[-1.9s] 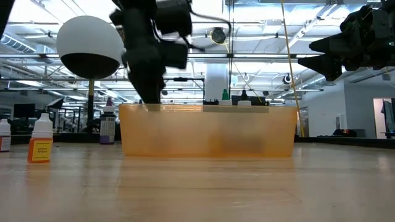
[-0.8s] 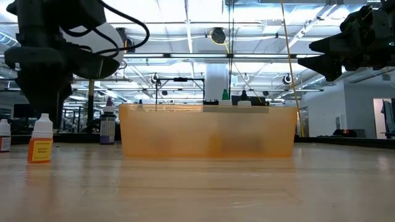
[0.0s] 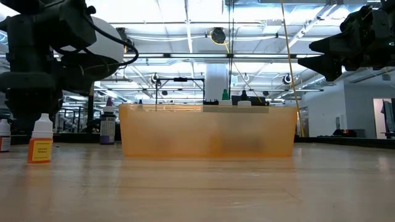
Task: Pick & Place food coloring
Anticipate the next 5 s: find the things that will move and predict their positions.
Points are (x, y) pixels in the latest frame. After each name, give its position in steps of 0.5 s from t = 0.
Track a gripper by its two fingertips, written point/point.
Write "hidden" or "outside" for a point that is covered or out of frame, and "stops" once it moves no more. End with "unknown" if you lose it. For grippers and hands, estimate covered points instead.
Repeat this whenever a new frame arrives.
small dark dye bottle: hidden hidden hidden (131, 29) (147, 89) (151, 116) (151, 132) (152, 136) stops
robot's left gripper: (48, 148)/(47, 149) (49, 148)/(48, 149) (51, 147)/(50, 147) (130, 56)/(129, 53) (156, 86)/(154, 85) (156, 142)/(154, 144) (154, 148)/(150, 150) (115, 74)/(108, 67) (36, 108)/(33, 110) (15, 130)/(15, 134) (2, 150)/(2, 156)

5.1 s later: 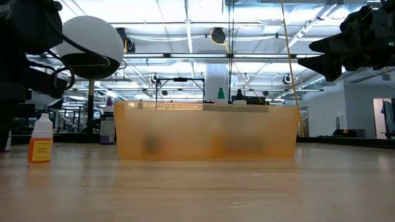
small red dye bottle: (3, 136) (3, 136) (15, 128) (117, 64) hidden hidden hidden hidden hidden hidden hidden
robot's left gripper: (6, 151)/(5, 156) (5, 153)/(3, 156) (26, 142)/(24, 142) (148, 36)/(147, 32) (169, 111)/(170, 111) (171, 141)/(172, 142) (171, 140)/(174, 142) (172, 108)/(173, 106) (121, 56)/(109, 43) (62, 110)/(25, 104) (69, 131)/(36, 130)

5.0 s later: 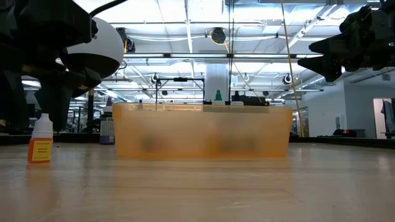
small yellow-label dye bottle: (41, 140) (44, 140) (46, 139) (46, 139) (46, 139) (36, 138) (67, 93) (156, 70) hidden hidden hidden
robot's left gripper: (69, 131)/(36, 130) (73, 160)/(42, 165) (70, 164)/(38, 169) (61, 168)/(28, 172) (54, 170)/(20, 175) (50, 171)/(33, 174) (72, 117)/(63, 117) (174, 74)/(171, 74) (181, 137)/(179, 137) (184, 149)/(182, 149) (182, 133)/(178, 131)

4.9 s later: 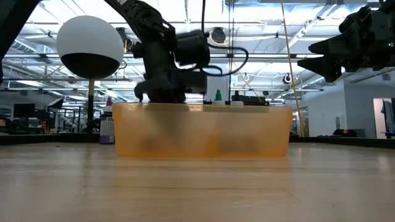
purple-capped dye bottle: (108, 123) (108, 123) (108, 123) (108, 123) (108, 123) (107, 123) (107, 123) (106, 121) (105, 115) (126, 100) (147, 84)
robot's left gripper: (183, 143)/(179, 142) (140, 78)/(136, 77) (114, 78)/(119, 77) (114, 95)/(119, 95) (99, 111)/(104, 112) (96, 124)/(99, 125) (101, 125)/(104, 126) (104, 125)/(108, 126) (103, 119)/(104, 119) (126, 71)/(127, 69) (148, 90)/(147, 89)

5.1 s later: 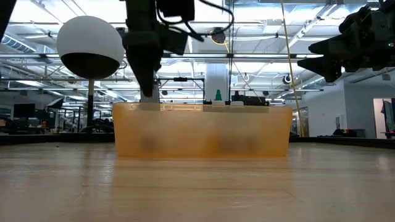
purple-capped dye bottle: (149, 93) (152, 115) (154, 119) stops
robot's left gripper: (149, 97)/(148, 96) (148, 118)/(147, 119) (153, 121)/(152, 122) (153, 118)/(153, 118) (154, 72)/(157, 68) (143, 94)/(153, 93) (137, 113)/(149, 110) (135, 120)/(147, 117) (138, 128)/(149, 127) (138, 127)/(144, 127) (150, 97)/(154, 96)

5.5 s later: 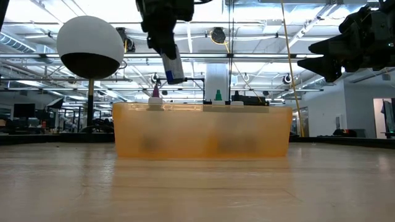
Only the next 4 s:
blue-capped dye bottle: (171, 59) (183, 102) (182, 120) stops
robot's left gripper: (173, 65)/(175, 61) (184, 111)/(186, 110) (182, 125)/(185, 125) (185, 96)/(191, 90) (152, 16)/outside (105, 83)/(94, 72) (103, 71)/(89, 59) (106, 68)/(94, 55) (106, 66)/(95, 53)

